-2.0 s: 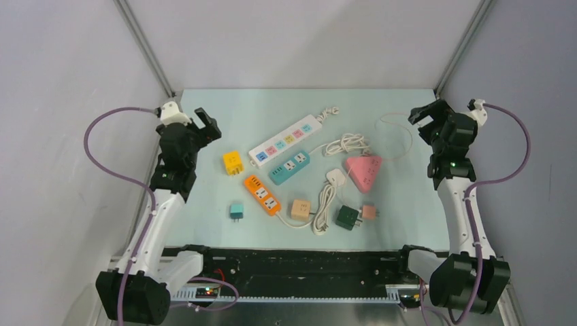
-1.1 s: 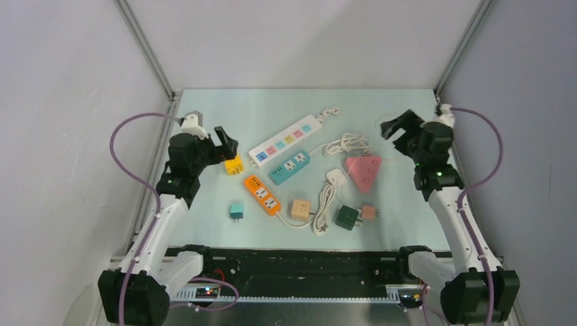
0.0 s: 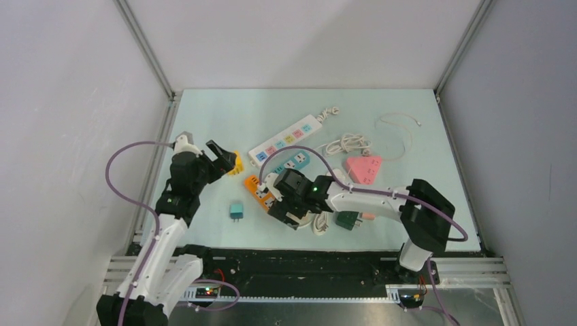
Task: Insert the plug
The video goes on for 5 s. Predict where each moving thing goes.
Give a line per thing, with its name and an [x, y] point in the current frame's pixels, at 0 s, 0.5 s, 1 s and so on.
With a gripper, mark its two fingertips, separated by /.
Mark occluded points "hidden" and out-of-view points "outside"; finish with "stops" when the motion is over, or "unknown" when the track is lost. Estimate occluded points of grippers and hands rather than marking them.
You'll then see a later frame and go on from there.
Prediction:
beige cube plug adapter: hidden hidden hidden [294, 132] [288, 127] [278, 116] [273, 115] [271, 116] [274, 119] stops
robot's left gripper: [214, 167]/[234, 155] [214, 171]/[234, 160] [212, 171]/[232, 160] [219, 171]/[239, 162] [236, 135]/[246, 132] [253, 121]/[258, 121] [260, 122]/[263, 122] [263, 123]/[265, 123] [265, 128]/[266, 128] [258, 129]/[266, 140] [251, 121]/[271, 149]
robot's right gripper: [289, 221]/[300, 199] [300, 214]/[307, 197] [299, 218]/[304, 203] [292, 164]/[305, 156] [279, 120]/[287, 118] [271, 114]/[275, 113] [267, 118]/[270, 118] [265, 119]/[268, 120] [265, 121]/[268, 122] [266, 118]/[269, 123] [264, 120]/[268, 128]

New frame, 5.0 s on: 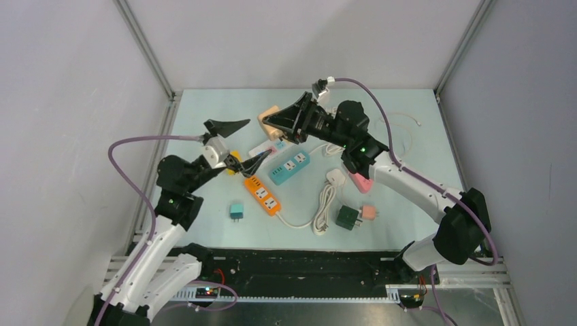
beige cube plug adapter: [271, 122] [267, 125] [267, 128] [268, 134] [275, 155] [278, 168] [278, 177] [277, 177] [277, 172] [285, 155] [273, 138]
robot's left gripper: [251, 120]/[271, 147] [254, 116]/[273, 143] [261, 121]/[274, 143] [265, 127]/[275, 144] [273, 143]/[277, 165] [276, 156]/[277, 178] [278, 164]/[277, 186] [278, 167]/[276, 189] [264, 149]/[274, 183] [229, 145]/[251, 157] [218, 173]/[237, 171]
robot's right gripper: [264, 120]/[268, 127] [258, 125]/[263, 131] [258, 129]/[264, 135] [257, 131]/[265, 139] [270, 142]/[276, 139] [269, 161]/[273, 154] [268, 175]/[270, 170] [271, 182]/[271, 178] [269, 172]/[273, 168] [276, 151]/[288, 144] [264, 140]/[278, 130]

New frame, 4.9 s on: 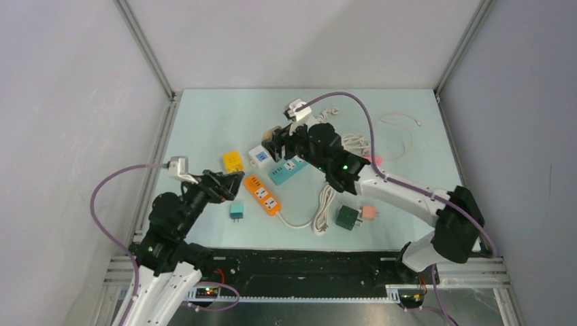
robot's left gripper: [222, 172]/[242, 171] [204, 182]/[227, 175] stops

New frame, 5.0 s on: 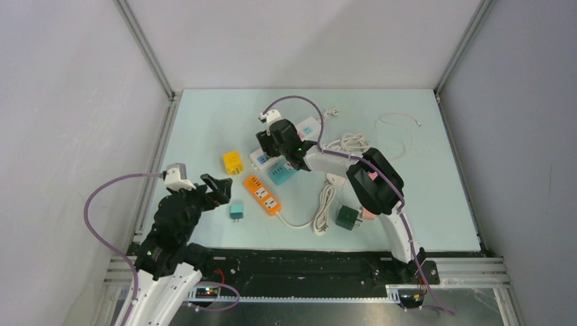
robot's right gripper: [264, 149]/[276, 142] [262, 150]/[275, 142] [262, 150]/[275, 143] [260, 161]/[280, 150] [260, 146]/[277, 137] [262, 151]/[279, 142] [264, 149]/[277, 143] [265, 152]/[278, 146] stops

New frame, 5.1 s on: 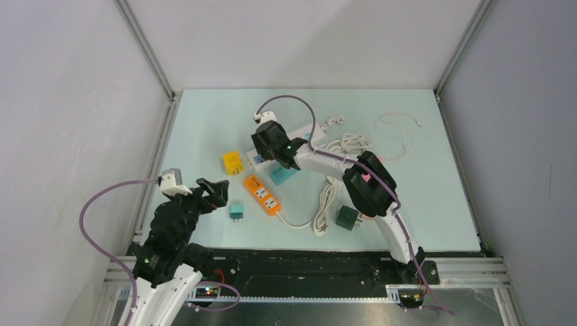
small teal plug: [236, 212] [236, 212] [236, 212] [236, 212] [236, 212] hidden hidden hidden hidden [261, 189] [268, 186]
robot's left gripper: [203, 187]/[226, 180] [203, 187]/[226, 180] [203, 187]/[226, 180] [208, 188]/[230, 180] [222, 205]/[242, 197] [225, 210]/[245, 202] [224, 212]/[243, 204] [229, 213]/[243, 208] [237, 205]/[246, 204] [258, 187]/[267, 190] [267, 184]/[274, 191]
robot's right gripper: [262, 154]/[275, 148] [262, 155]/[275, 149] [261, 161]/[282, 152] [277, 163]/[297, 155] [283, 185]/[298, 180] [278, 186]/[290, 183] [276, 188]/[287, 186] [275, 188]/[286, 185] [274, 187]/[285, 185] [282, 179]/[294, 176] [281, 186]/[292, 180]

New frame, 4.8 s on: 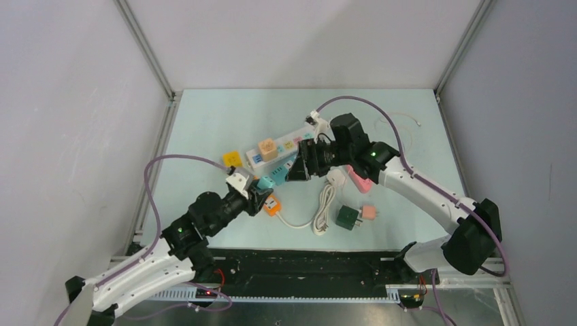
small teal plug: [265, 184] [271, 190] [271, 191] [273, 189] [281, 173] [272, 179] [262, 186] [260, 188] [260, 188] hidden hidden
robot's left gripper: [264, 182]/[272, 188] [270, 187]/[278, 195] [271, 190]/[278, 198] [265, 183]/[284, 203] [239, 171]/[263, 183] [191, 179]/[217, 170] [200, 187]/[224, 176] [200, 190]/[224, 177] [195, 191]/[218, 178] [191, 193]/[215, 179] [186, 195]/[210, 180]
robot's right gripper: [286, 178]/[297, 174] [276, 190]/[288, 186] [273, 195]/[277, 193] [271, 196]/[275, 195] [282, 172]/[286, 171] [266, 182]/[271, 180] [260, 189]/[264, 186] stops

